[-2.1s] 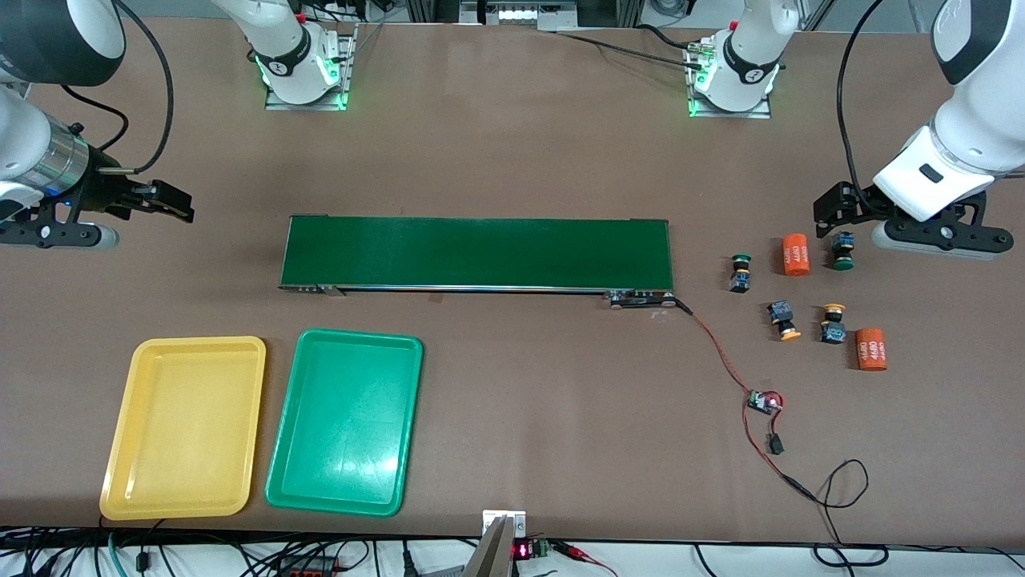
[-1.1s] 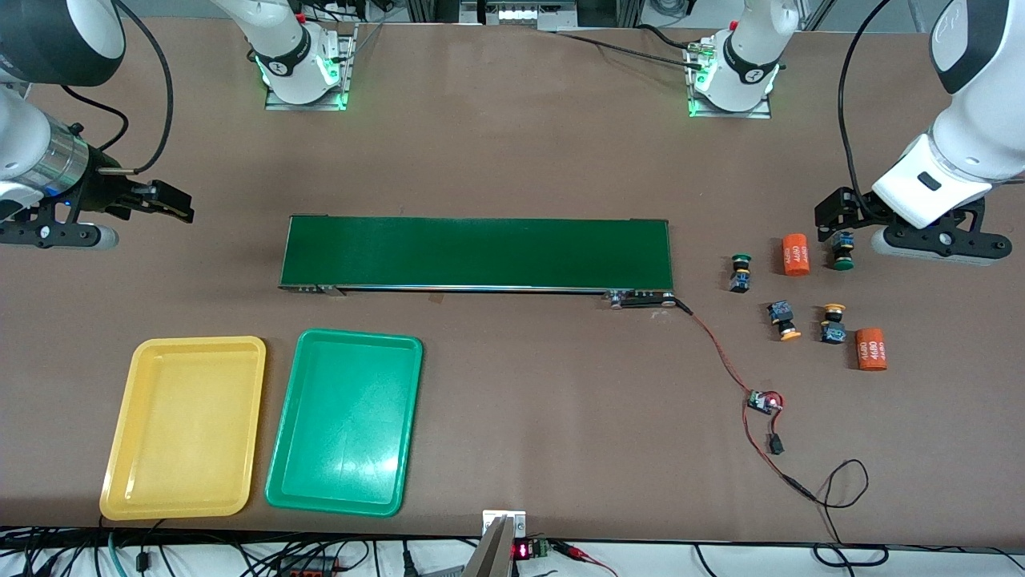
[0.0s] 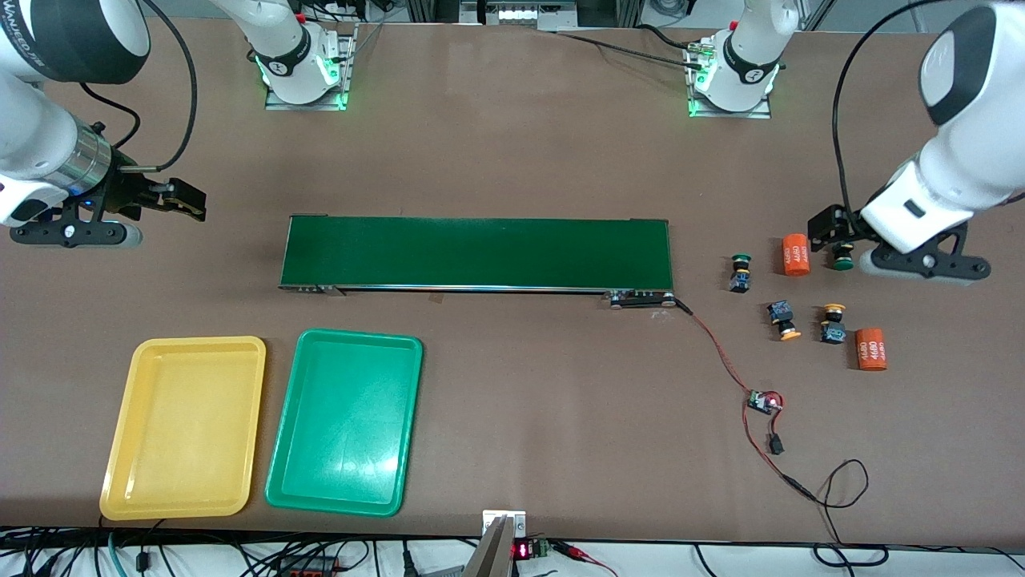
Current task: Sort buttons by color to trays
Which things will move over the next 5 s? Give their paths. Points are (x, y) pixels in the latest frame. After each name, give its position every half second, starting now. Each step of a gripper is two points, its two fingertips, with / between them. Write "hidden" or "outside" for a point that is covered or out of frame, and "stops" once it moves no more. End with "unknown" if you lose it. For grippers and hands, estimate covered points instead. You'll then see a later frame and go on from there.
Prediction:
yellow push button: (783, 321) (783, 321) (783, 321) hidden hidden hidden hidden hidden (599, 250) (590, 250) (580, 250)
robot's left gripper: (814, 247)/(875, 254) (795, 303)/(844, 304) (768, 331)/(808, 328) (764, 324)/(783, 322) (751, 306)/(771, 305) (636, 261)/(657, 263) (601, 249)/(620, 250) (599, 248)/(637, 249) (703, 285)/(755, 284) (837, 346)/(893, 354) (867, 372)/(919, 380)
robot's right gripper: (140, 215)/(200, 216) (141, 215)/(201, 216) (143, 214)/(202, 215) (143, 214)/(202, 214) (143, 213)/(202, 214) (143, 213)/(202, 214) (144, 212)/(203, 213) (145, 212)/(203, 213) (145, 213)/(204, 213) (151, 216)/(209, 216) (196, 216)/(249, 213)

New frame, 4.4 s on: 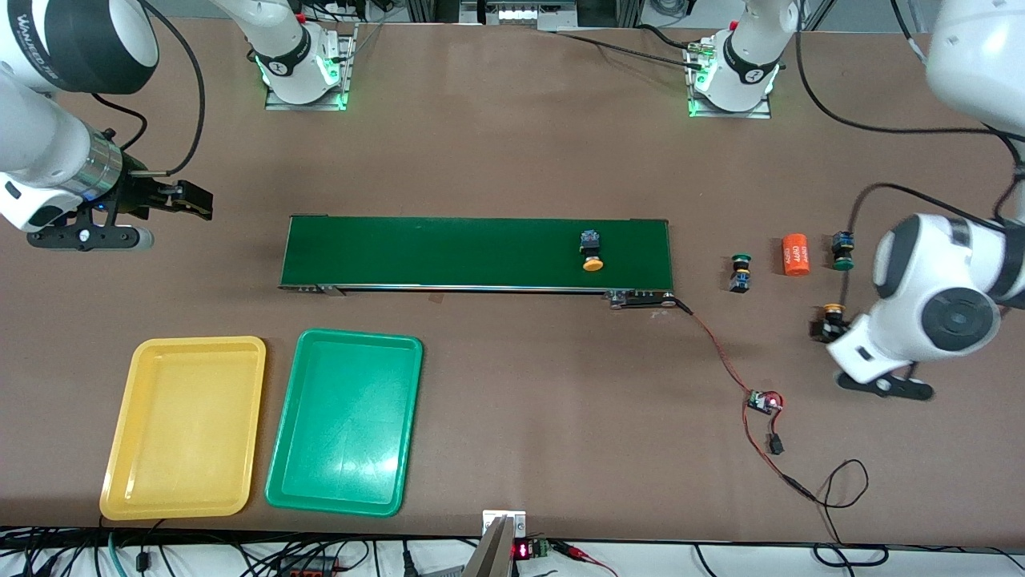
yellow push button: (591, 250) (581, 250) (572, 250) (562, 250) (552, 250) (543, 250) (532, 250) (522, 250) (512, 250) (503, 250) (493, 250)
orange cylinder: hidden hidden (863, 345) (832, 331) (800, 317) (758, 302) (674, 279) (607, 261) (600, 258) (594, 255) (585, 253)
robot's left gripper: (825, 336)/(880, 343) (868, 372)/(920, 381) (855, 352)/(899, 358) (844, 339)/(866, 341) (823, 312)/(847, 319) (758, 284)/(768, 306) (636, 255)/(636, 278) (623, 245)/(622, 274) (640, 255)/(641, 299) (704, 296)/(722, 342) (730, 309)/(772, 340)
robot's right gripper: (149, 215)/(207, 215) (187, 218)/(241, 216) (279, 191)/(329, 192) (333, 197)/(380, 200) (359, 204)/(406, 208) (357, 206)/(404, 209) (357, 207)/(403, 211) (356, 208)/(403, 211) (360, 206)/(406, 210) (386, 211)/(432, 217) (399, 216)/(444, 222)

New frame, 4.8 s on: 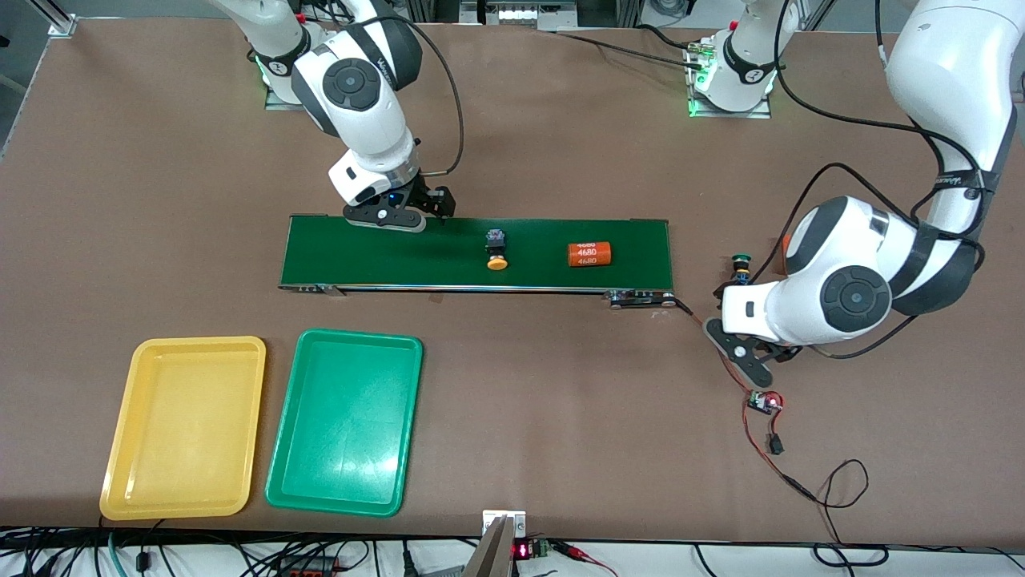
yellow push button: (497, 250) (486, 250) (475, 250) (465, 250) (460, 250) hidden hidden hidden hidden hidden (162, 388)
orange cylinder: (589, 253) (578, 253) (567, 253) (557, 253) (547, 253) (538, 252) (527, 252) (518, 252) (508, 252) (498, 252) (489, 252)
yellow push button: hidden hidden (828, 322) (828, 322) (828, 322) (827, 322) (802, 313) (735, 276) (668, 257) (606, 247) (595, 247)
robot's left gripper: (723, 306)/(758, 343) (752, 307)/(801, 329) (773, 305)/(823, 315) (794, 324)/(842, 332) (805, 329)/(849, 345) (806, 326)/(833, 337) (789, 319)/(806, 329) (718, 283)/(737, 292) (600, 248)/(618, 253) (593, 259)/(625, 265) (671, 274)/(721, 275)
robot's right gripper: (395, 216)/(440, 222) (399, 216)/(445, 222) (405, 214)/(450, 220) (419, 226)/(464, 233) (428, 249)/(471, 255) (428, 251)/(468, 256) (432, 259)/(451, 260) (364, 286)/(385, 287) (225, 331)/(248, 330) (179, 377)/(201, 373) (147, 397)/(169, 393)

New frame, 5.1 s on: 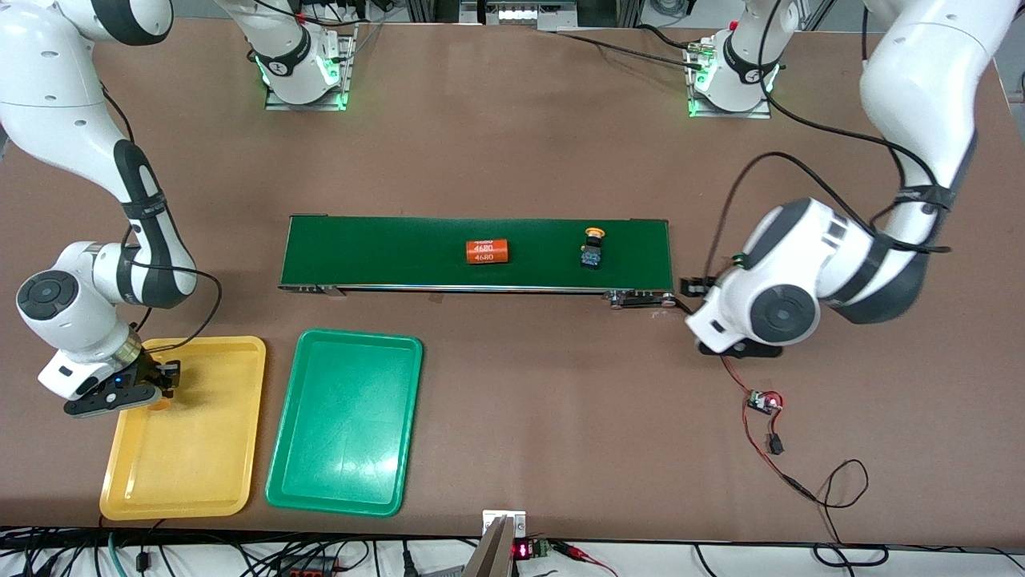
orange cylinder: (487, 252) (477, 251) (467, 250) (457, 250) (448, 250) (439, 250) (428, 250) (419, 250) (410, 250) (399, 250) (389, 250)
yellow push button: (593, 247) (583, 247) (573, 247) (563, 247) (554, 247) (544, 247) (534, 247) (525, 247) (515, 247) (505, 247) (495, 246)
green push button: hidden hidden (740, 274) (733, 275) (722, 274) hidden (607, 252) (598, 252) (589, 252) (578, 252) (569, 252)
robot's left gripper: (697, 282)/(747, 283) (729, 285)/(773, 291) (721, 273)/(748, 277) (737, 283)/(753, 286) (671, 264)/(687, 267) (611, 252)/(629, 255) (644, 268)/(692, 271) (734, 296)/(786, 304) (789, 281)/(838, 289) (789, 252)/(832, 258) (783, 249)/(814, 254)
robot's right gripper: (146, 398)/(168, 394) (139, 403)/(188, 393) (164, 361)/(217, 354) (228, 283)/(277, 278) (314, 229)/(362, 231) (354, 214)/(400, 217) (363, 215)/(409, 218) (380, 212)/(425, 217) (407, 213)/(450, 218) (415, 224)/(459, 226) (420, 232)/(464, 234)

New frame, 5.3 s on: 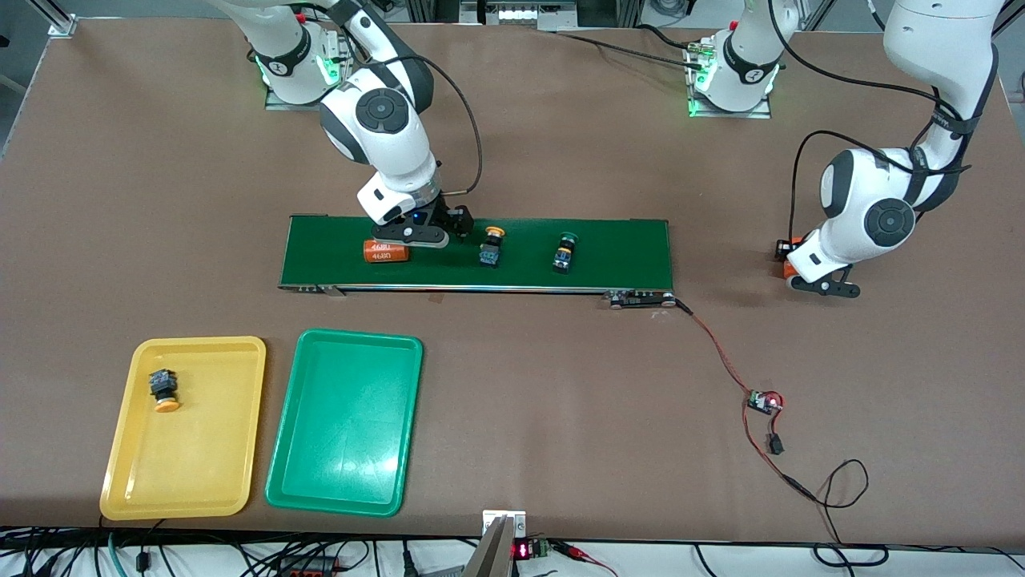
orange cylinder: (384, 250) (375, 250) (365, 250) (355, 249) (345, 249) (335, 248) (327, 248) (315, 248) (306, 250) (295, 254) (283, 259)
yellow push button: (490, 245) (481, 245) (471, 245) hidden hidden hidden hidden hidden (207, 378) (209, 387) (210, 388)
green push button: (564, 252) (553, 252) (544, 252) (534, 252) (524, 252) (514, 252) (504, 252) (495, 252) (484, 252) (473, 252) (464, 252)
orange cylinder: (793, 258) hidden hidden hidden (617, 266) (609, 249) (600, 242) (590, 252) (580, 252) (570, 245) (560, 247)
green push button: hidden hidden (842, 250) (842, 250) (842, 250) (842, 250) hidden (842, 250) (842, 250) (842, 254) (817, 271)
robot's left gripper: (782, 259)/(803, 262) (748, 263)/(771, 272) (689, 246)/(705, 264) (631, 259)/(633, 282) (625, 255)/(624, 285) (668, 259)/(677, 303) (761, 274)/(794, 308) (817, 270)/(862, 280) (823, 254)/(865, 258) (823, 244)/(845, 246) (817, 264)/(832, 265)
robot's right gripper: (416, 237)/(459, 241) (412, 236)/(456, 241) (424, 240)/(468, 244) (426, 245)/(468, 250) (432, 249)/(461, 253) (419, 268)/(438, 271) (282, 330)/(303, 330) (191, 367)/(213, 363) (192, 390)/(212, 386) (173, 395)/(215, 386) (198, 358)/(248, 354)

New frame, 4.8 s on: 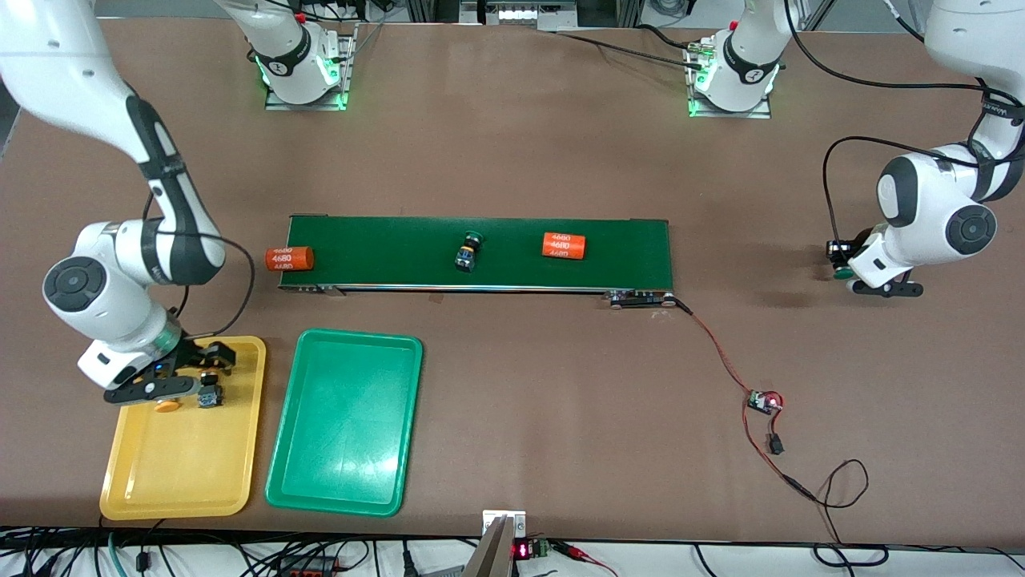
orange cylinder: (288, 258) (272, 263) (237, 285) (237, 285) (237, 285) (237, 285) (237, 285) (237, 285) (237, 285) hidden hidden
green push button: (468, 252) (457, 252) (446, 252) (436, 252) (425, 252) (420, 252) hidden hidden hidden hidden hidden
orange cylinder: (564, 245) (553, 248) (542, 247) (532, 247) (521, 247) (511, 247) (502, 247) (492, 247) (483, 247) (474, 247) (464, 247)
green push button: (842, 260) (771, 286) (685, 274) (646, 262) (607, 251) (582, 245) (572, 245) (563, 245) (554, 245) (544, 245) (535, 245)
robot's left gripper: (829, 254)/(844, 255) (759, 276)/(775, 279) (668, 262)/(682, 266) (613, 237)/(628, 241) (623, 243)/(664, 254) (740, 235)/(795, 244) (815, 211)/(878, 225) (829, 214)/(895, 225) (825, 214)/(892, 225) (825, 223)/(891, 234) (824, 224)/(892, 235)
robot's right gripper: (176, 379)/(226, 372) (248, 306)/(297, 305) (313, 256)/(360, 259) (362, 237)/(408, 242) (377, 239)/(422, 241) (385, 248)/(428, 248) (379, 254)/(420, 255) (383, 263)/(407, 263) (375, 275)/(391, 275) (307, 330)/(325, 329) (311, 375)/(327, 373)

